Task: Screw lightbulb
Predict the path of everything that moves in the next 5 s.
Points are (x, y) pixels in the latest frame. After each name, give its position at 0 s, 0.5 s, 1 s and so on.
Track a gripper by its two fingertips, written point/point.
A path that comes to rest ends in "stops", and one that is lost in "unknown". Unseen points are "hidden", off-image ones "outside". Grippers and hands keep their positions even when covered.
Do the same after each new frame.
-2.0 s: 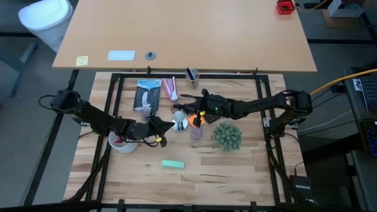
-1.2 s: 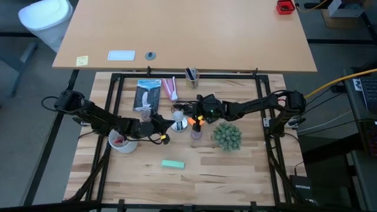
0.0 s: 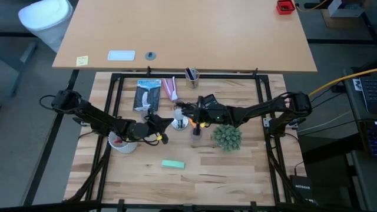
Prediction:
robot's left gripper: (174, 119)/(174, 119) (176, 122)/(176, 122) (175, 118)/(175, 118) (173, 116)/(173, 116) (173, 115)/(173, 115) (173, 118)/(173, 118) (174, 115)/(174, 115) (174, 116)/(174, 116) (174, 114)/(174, 114) (175, 103)/(175, 103) (176, 107)/(176, 107)
robot's right gripper: (182, 113)/(182, 113) (182, 110)/(182, 109) (182, 113)/(182, 112) (181, 119)/(181, 119) (181, 125)/(181, 125) (184, 109)/(184, 109) (184, 114)/(184, 113) (184, 115)/(184, 115) (182, 126)/(182, 125) (182, 124)/(182, 123) (183, 117)/(183, 117)

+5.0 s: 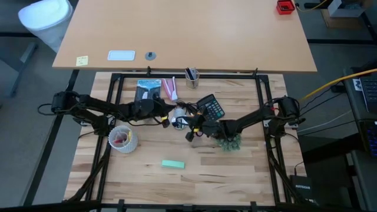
robot's left gripper: (176, 107)/(176, 107) (176, 111)/(176, 111) (176, 113)/(176, 113) (176, 117)/(176, 117) (176, 119)/(176, 119) (173, 107)/(173, 107) (175, 110)/(175, 110) (176, 117)/(176, 117) (178, 113)/(178, 113) (174, 103)/(174, 103) (175, 110)/(175, 110)
robot's right gripper: (183, 117)/(183, 117) (184, 113)/(184, 113) (185, 110)/(185, 109) (185, 108)/(185, 108) (185, 109)/(185, 109) (182, 120)/(182, 120) (183, 116)/(183, 116) (185, 112)/(186, 112) (185, 111)/(186, 111) (183, 121)/(183, 120) (184, 114)/(184, 113)

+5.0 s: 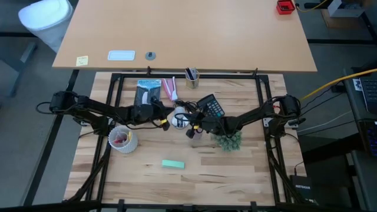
robot's left gripper: (175, 110)/(175, 110) (176, 116)/(176, 116) (177, 108)/(177, 108) (174, 104)/(174, 104) (174, 110)/(174, 110) (175, 117)/(175, 117) (175, 118)/(175, 118) (173, 110)/(173, 110) (174, 105)/(174, 105) (175, 110)/(175, 110) (175, 111)/(175, 111)

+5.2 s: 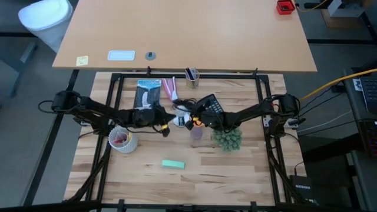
robot's left gripper: (176, 115)/(176, 115) (175, 116)/(175, 116) (175, 114)/(175, 114) (175, 113)/(175, 113) (173, 105)/(173, 105) (173, 102)/(173, 102) (177, 106)/(177, 106) (177, 109)/(177, 109) (176, 114)/(176, 114) (175, 117)/(175, 117) (170, 103)/(170, 103)
robot's right gripper: (185, 108)/(185, 107) (185, 107)/(185, 107) (187, 112)/(187, 112) (188, 124)/(189, 124) (185, 128)/(189, 122) (182, 122)/(187, 116) (182, 118)/(186, 113) (182, 115)/(187, 110) (183, 114)/(188, 109) (183, 115)/(187, 109) (180, 117)/(185, 111)

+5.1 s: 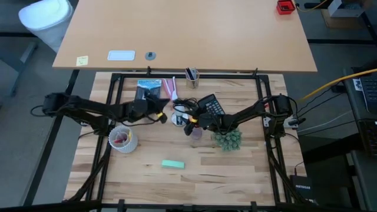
robot's left gripper: (170, 100)/(170, 100) (175, 100)/(175, 100) (176, 101)/(176, 101) (176, 103)/(176, 103) (176, 110)/(176, 110) (176, 117)/(176, 117) (172, 101)/(172, 101) (177, 109)/(177, 109) (177, 118)/(177, 118) (177, 117)/(177, 117) (175, 106)/(175, 106)

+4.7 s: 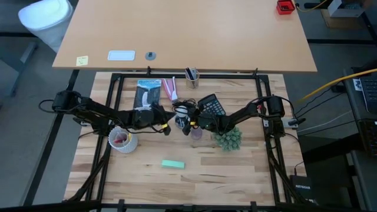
robot's left gripper: (176, 114)/(176, 114) (175, 104)/(175, 104) (177, 113)/(177, 113) (177, 115)/(177, 115) (176, 104)/(176, 104) (178, 116)/(178, 116) (179, 117)/(179, 117) (179, 110)/(179, 110) (179, 109)/(179, 109) (176, 117)/(176, 117) (178, 128)/(178, 128)
robot's right gripper: (178, 115)/(182, 110) (178, 116)/(181, 111) (178, 117)/(181, 112) (177, 118)/(181, 112) (177, 119)/(180, 113) (177, 119)/(181, 113) (177, 121)/(180, 114) stops

